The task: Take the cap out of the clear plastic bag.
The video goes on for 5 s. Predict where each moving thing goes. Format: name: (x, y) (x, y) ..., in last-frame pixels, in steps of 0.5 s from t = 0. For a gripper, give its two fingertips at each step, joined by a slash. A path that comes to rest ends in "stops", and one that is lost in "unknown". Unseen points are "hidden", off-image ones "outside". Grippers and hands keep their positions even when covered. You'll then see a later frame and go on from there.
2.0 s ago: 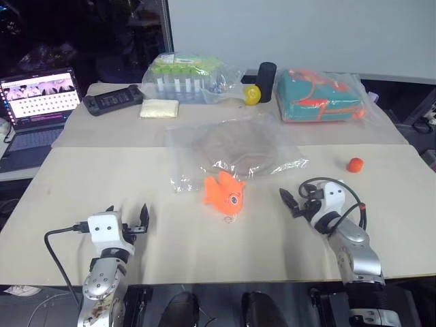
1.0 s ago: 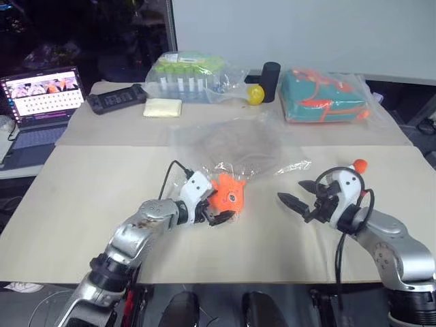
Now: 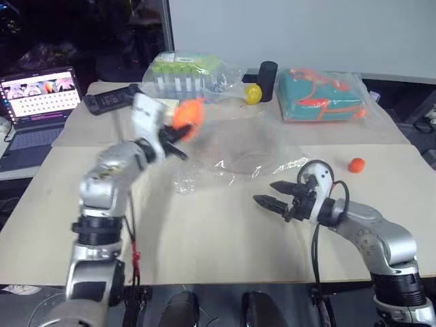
orange toy fish: (189, 119) (102, 150) (89, 157) (88, 159) (82, 162) (75, 166) (71, 166) (68, 165) (70, 165) stops
clear plastic bag: (231, 151) (233, 150) (233, 149) (231, 149) (227, 149) (218, 147) (212, 150) (205, 168) (202, 174) (199, 177) (200, 178)
beige cap: (238, 146) (239, 145) (239, 144) (237, 144) (234, 144) (226, 142) (219, 144) (212, 156) (206, 162) (203, 166) (204, 167)
left gripper: (181, 123)/(191, 126) (99, 153)/(111, 153) (78, 152)/(100, 146) (100, 150)/(131, 147) (131, 165)/(155, 179) (147, 172)/(170, 194) (143, 166)/(167, 187) (147, 171)/(169, 191) (157, 180)/(178, 198) (163, 179)/(183, 198) (144, 194)/(160, 204)
right gripper: (253, 197)/(270, 185) (244, 193)/(260, 181) (244, 202)/(258, 188) (240, 197)/(250, 193) (239, 169)/(248, 180) (234, 149)/(240, 167) (232, 155)/(234, 159) (235, 167)/(237, 169) (238, 168)/(243, 163) (254, 188)/(261, 169) (262, 203)/(268, 178)

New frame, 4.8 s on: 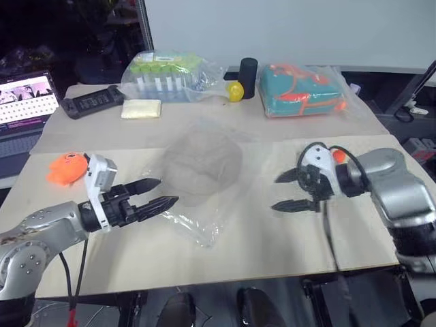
orange toy fish: (68, 168) (78, 163) (82, 161) (82, 159) (83, 159) (82, 159) (79, 160) (78, 161) (80, 161) (86, 157) (84, 158)
clear plastic bag: (198, 178) (204, 178) (209, 174) (219, 170) (239, 163) (244, 149) (250, 146) (255, 149) stops
beige cap: (202, 167) (208, 166) (216, 165) (229, 163) (242, 161) (244, 146) (250, 141) (255, 143) stops
left gripper: (161, 181)/(179, 198) (117, 213)/(131, 213) (157, 172)/(164, 171) (206, 129)/(209, 128) (235, 125)/(237, 125) (243, 106)/(246, 107) (260, 101)/(263, 102) (246, 127)/(255, 132) (203, 165)/(221, 177) (194, 102)/(202, 138) (230, 118)/(232, 139)
right gripper: (271, 207)/(275, 181) (248, 197)/(258, 173) (248, 201)/(258, 178) (248, 223)/(256, 198) (251, 232)/(260, 204) (250, 220)/(264, 195) (245, 208)/(264, 186) (242, 206)/(260, 184) (240, 204)/(257, 182) (229, 206)/(246, 185) (219, 197)/(241, 181)

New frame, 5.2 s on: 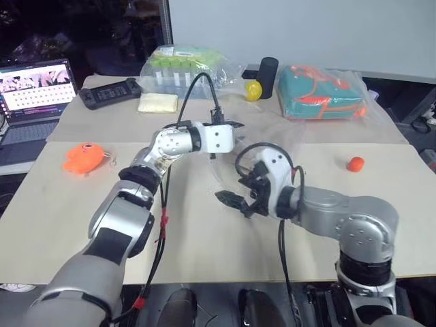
clear plastic bag: (254, 148) (252, 148) (252, 148) (253, 149) (254, 153) (257, 166) (244, 172) (238, 174) (235, 125) (246, 150) (253, 156)
beige cap: (256, 143) (253, 143) (253, 143) (253, 145) (252, 151) (254, 165) (242, 174) (235, 176) (234, 123) (243, 149) (248, 157)
left gripper: (245, 125)/(244, 139) (246, 127)/(245, 130) (241, 123)/(240, 126) (237, 127)/(236, 130) (240, 133)/(240, 136) (241, 137)/(240, 139) (229, 141)/(228, 143) (228, 141)/(228, 143) (204, 110)/(204, 113) (216, 127)/(219, 140) (223, 128)/(229, 157)
right gripper: (215, 194)/(238, 180) (225, 184)/(242, 167) (228, 176)/(241, 155) (226, 168)/(236, 156) (221, 158)/(225, 157) (240, 172)/(245, 169) (232, 175)/(240, 170) (225, 159)/(234, 154) (227, 114)/(231, 112) (230, 155)/(236, 145) (236, 180)/(244, 163)

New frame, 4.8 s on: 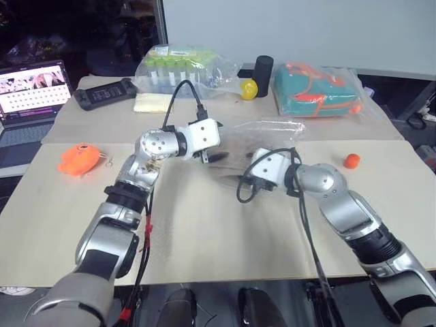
clear plastic bag: (255, 155) (250, 156) (246, 157) (244, 158) (244, 158) (245, 158) (246, 159) (247, 160) (247, 160) (246, 160) (250, 161)
beige cap: (249, 156) (246, 157) (243, 159) (243, 160) (243, 160) (243, 161) (244, 161) (245, 162) (244, 162) (243, 162) (251, 166)
left gripper: (223, 125)/(229, 154) (223, 133)/(230, 162) (224, 142)/(232, 170) (221, 150)/(226, 178) (229, 145)/(229, 176) (236, 141)/(232, 173) (235, 144)/(233, 167) (234, 148)/(233, 159) (232, 151)/(232, 154) (229, 150)/(229, 153) (233, 155)/(233, 158)
right gripper: (238, 177)/(247, 155) (234, 183)/(241, 175) (230, 189)/(236, 195) (225, 187)/(228, 207) (235, 180)/(235, 205) (245, 174)/(243, 202) (243, 170)/(239, 198) (237, 172)/(235, 200) (233, 175)/(231, 201) (234, 182)/(234, 193) (243, 181)/(244, 189)

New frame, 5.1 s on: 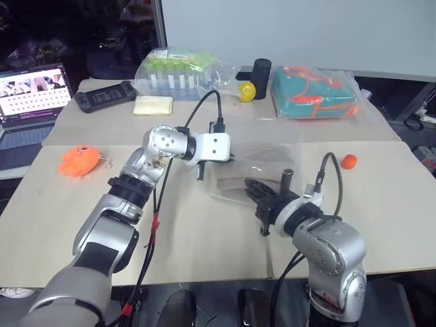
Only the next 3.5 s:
clear plastic bag: (251, 161) (244, 161) (235, 162) (229, 164) (224, 166) (222, 167) stops
beige cap: (253, 167) (273, 191) (343, 119) (311, 92) (259, 133) (257, 133) stops
left gripper: (234, 156)/(234, 159) (227, 160)/(227, 163) (217, 163)/(217, 166) (214, 171)/(214, 173) (203, 174)/(204, 177) (177, 158)/(190, 162) (151, 141)/(176, 147) (135, 150)/(165, 154)
right gripper: (245, 180)/(246, 189) (295, 225)/(297, 229) (359, 174)/(362, 181) (314, 131)/(317, 138) (268, 146)/(272, 150) (266, 143)/(278, 142) (263, 139)/(284, 135) (265, 145)/(290, 140)

